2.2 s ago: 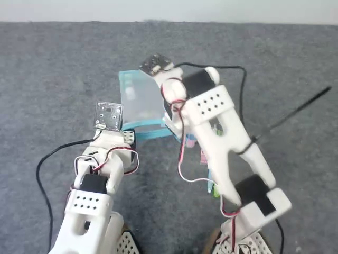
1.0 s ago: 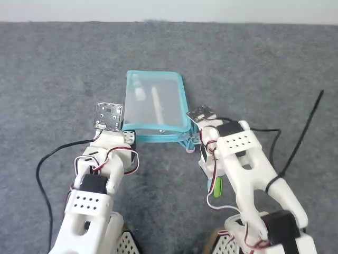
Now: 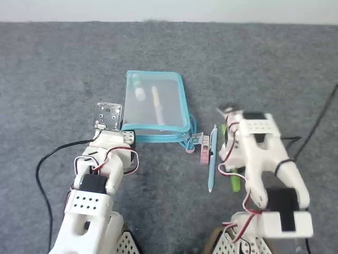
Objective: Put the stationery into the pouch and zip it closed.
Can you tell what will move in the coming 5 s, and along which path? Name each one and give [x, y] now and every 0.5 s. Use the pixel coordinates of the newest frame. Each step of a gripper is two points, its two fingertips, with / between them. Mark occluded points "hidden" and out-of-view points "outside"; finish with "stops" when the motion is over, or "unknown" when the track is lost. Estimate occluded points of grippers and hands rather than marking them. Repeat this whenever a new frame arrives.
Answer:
green highlighter: [230, 158] [201, 157] [187, 160] [172, 144] hidden [145, 97] stops
light blue pen: [212, 158] [212, 158] hidden [212, 158] [212, 158] [212, 158] [212, 158] [212, 158] [212, 158] [213, 158] [221, 156]
white and cream pen: [158, 110] [158, 109] [158, 109] hidden hidden [157, 95] stops
green and white glue stick: [138, 87] [138, 87] [138, 87] hidden [129, 87] [135, 86] [139, 85] stops
right gripper: [224, 148]/[232, 146] [191, 150]/[198, 145] [176, 154]/[182, 149] [163, 140]/[169, 135] [149, 116]/[158, 110] [176, 112]/[188, 107] [203, 134]/[215, 130] [205, 148]/[217, 144] [205, 151]/[216, 148] [208, 153]/[217, 151] [217, 149]/[223, 148]

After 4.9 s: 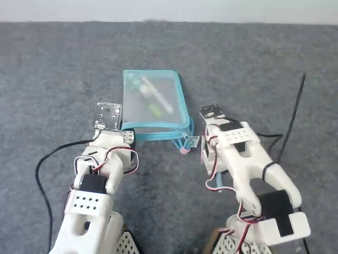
blue mesh zipper pouch: [155, 105] [155, 105] [155, 105] [155, 105] [155, 105] [155, 105] [154, 104] [155, 105] [156, 105] [152, 107] [147, 107]
light blue pen: [217, 158] [231, 148] [223, 139] [191, 143] [185, 151] [174, 144] [161, 126] [159, 125] [158, 124] [151, 122] [143, 121]
left gripper: [123, 127]/[128, 128] [123, 127]/[128, 128] [123, 127]/[128, 128] [123, 127]/[128, 128] [123, 127]/[128, 128] [123, 127]/[128, 128] [123, 127]/[128, 128] [124, 127]/[129, 128] [124, 127]/[130, 128] [119, 125]/[124, 126] [109, 123]/[114, 124]
right gripper: [213, 151]/[219, 150] [227, 142]/[233, 140] [219, 138]/[226, 135] [186, 143]/[193, 138] [177, 149]/[182, 144] [164, 140]/[169, 135] [159, 121]/[165, 116] [170, 119]/[179, 114] [182, 116]/[193, 111] [191, 129]/[202, 124] [192, 139]/[204, 133]

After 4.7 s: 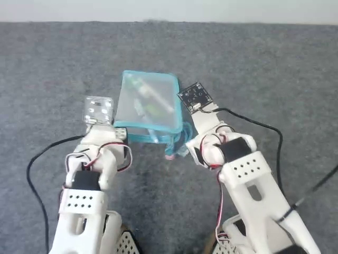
light blue pen: [146, 121] [141, 120] [144, 113] [145, 113] stops
pink pencil lead case: hidden hidden [204, 149] hidden hidden hidden [226, 143] [230, 143] [231, 146] [230, 144] [205, 148]
left gripper: [115, 124]/[119, 125] [106, 122]/[111, 124] [112, 124]/[117, 125] stops
right gripper: [193, 139]/[205, 133] [191, 140]/[203, 134] [198, 138]/[210, 133] [198, 140]/[209, 135] [199, 142]/[209, 138] [199, 144]/[209, 141] [214, 137]/[223, 134] [224, 134]/[233, 133] [225, 139]/[234, 137] [225, 139]/[234, 137] [199, 145]/[207, 141]

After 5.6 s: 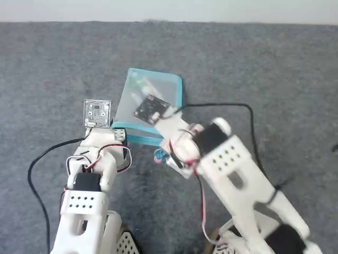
blue mesh zipper pouch: [150, 107] [150, 107] [151, 108] [160, 106] [169, 104] [168, 99] [170, 104] [169, 103] [167, 102] [156, 99] [153, 96]
green highlighter: [146, 97] hidden hidden hidden [162, 95] hidden hidden hidden hidden [149, 90] [145, 89]
light blue pen: [147, 113] hidden hidden hidden hidden hidden [162, 109] hidden [160, 105] [151, 102] [149, 99]
pink pencil lead case: [175, 153] [166, 143] [165, 139] [176, 146] [186, 152] [182, 145] hidden [182, 143] [185, 136] [182, 129] hidden
white and cream pen: [159, 96] hidden hidden hidden [174, 93] hidden hidden hidden hidden [155, 85] [153, 83]
green and white glue stick: [143, 85] hidden hidden hidden [155, 83] hidden hidden hidden hidden [139, 80] [135, 80]
left gripper: [112, 124]/[117, 126] [112, 124]/[117, 126] [114, 124]/[118, 126] [125, 122]/[130, 126] [136, 120]/[142, 125] [136, 119]/[142, 123] [138, 120]/[143, 124] stops
right gripper: [167, 152]/[175, 146] [156, 138]/[164, 132] [155, 133]/[162, 128] [165, 138]/[173, 133] [175, 143]/[183, 139] [171, 135]/[179, 131] [173, 137]/[181, 132] [171, 134]/[179, 129] [175, 127]/[183, 123] [173, 122]/[181, 118] [171, 115]/[179, 110]

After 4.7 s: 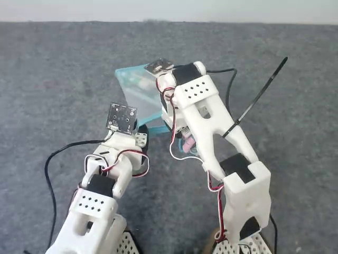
blue mesh zipper pouch: [154, 98] [153, 94] [154, 94] [152, 95] [161, 99] [156, 100] [125, 100] [120, 99] [122, 98] stops
green highlighter: [146, 89] [145, 88] [146, 88] [145, 89] [152, 92] [149, 93] [121, 90] stops
light blue pen: [149, 101] [149, 98] [150, 97] [149, 99] [149, 101] [148, 102] [116, 99] [112, 99] [114, 99] stops
pink pencil lead case: [181, 126] hidden [188, 116] hidden [189, 156] [195, 165] [195, 165] hidden hidden hidden [195, 165]
white and cream pen: [153, 84] [152, 83] [154, 82] [152, 84] [159, 86] [160, 88] [133, 87] [127, 86] stops
green and white glue stick: [136, 80] [135, 80] [136, 80] [135, 80] [140, 79] [141, 80] [116, 79] [109, 79] stops
left gripper: [138, 121]/[144, 125] [139, 120]/[145, 124] [139, 120]/[145, 124] [139, 120]/[145, 124] [139, 121]/[145, 125] [126, 121]/[131, 124] [84, 121]/[90, 123] [84, 121]/[90, 122] [89, 120]/[95, 122] [92, 119]/[98, 122] [92, 119]/[98, 122]
right gripper: [172, 120]/[180, 115] [170, 111]/[178, 107] [178, 107]/[186, 103] [163, 111]/[174, 106] [178, 88]/[191, 84] [194, 101]/[206, 97] [193, 134]/[205, 129] [185, 154]/[196, 147] [184, 161]/[195, 154] [186, 164]/[195, 157] [189, 166]/[196, 159]

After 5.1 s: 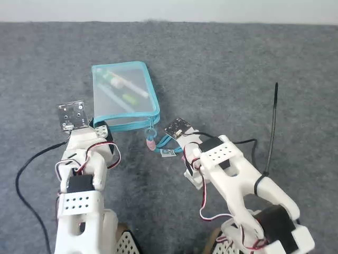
blue mesh zipper pouch: [125, 97] [125, 97] [149, 96] [157, 98] [157, 98] [147, 97] [146, 93] [149, 95] stops
green highlighter: [119, 89] [119, 89] [142, 88] [149, 89] hidden [137, 87] [136, 86] [142, 88] stops
light blue pen: [116, 98] [116, 98] [140, 97] [148, 99] [148, 99] [139, 99] [138, 96] [141, 97] stops
pink pencil lead case: [195, 165] [205, 161] [200, 145] [170, 135] hidden hidden [139, 102] stops
white and cream pen: [128, 84] [128, 84] [153, 84] [160, 85] hidden [145, 82] [143, 80] [150, 83] stops
green and white glue stick: [110, 78] [110, 78] [130, 77] [140, 77] hidden [127, 80] [125, 79] [129, 77] stops
left gripper: [92, 119]/[98, 122] [92, 119]/[98, 122] [126, 119]/[132, 122] [132, 119]/[137, 123] [132, 119]/[137, 123] [136, 122]/[142, 125] [138, 121]/[143, 124] [130, 120]/[136, 122] stops
right gripper: [190, 166]/[196, 160] [200, 161]/[208, 156] [195, 147]/[203, 141] [166, 138]/[173, 131] [160, 125]/[167, 120] [157, 112]/[165, 106] [154, 98]/[166, 92] [173, 111]/[185, 105] [183, 128]/[195, 122] [182, 134]/[193, 127] [175, 142]/[185, 134]

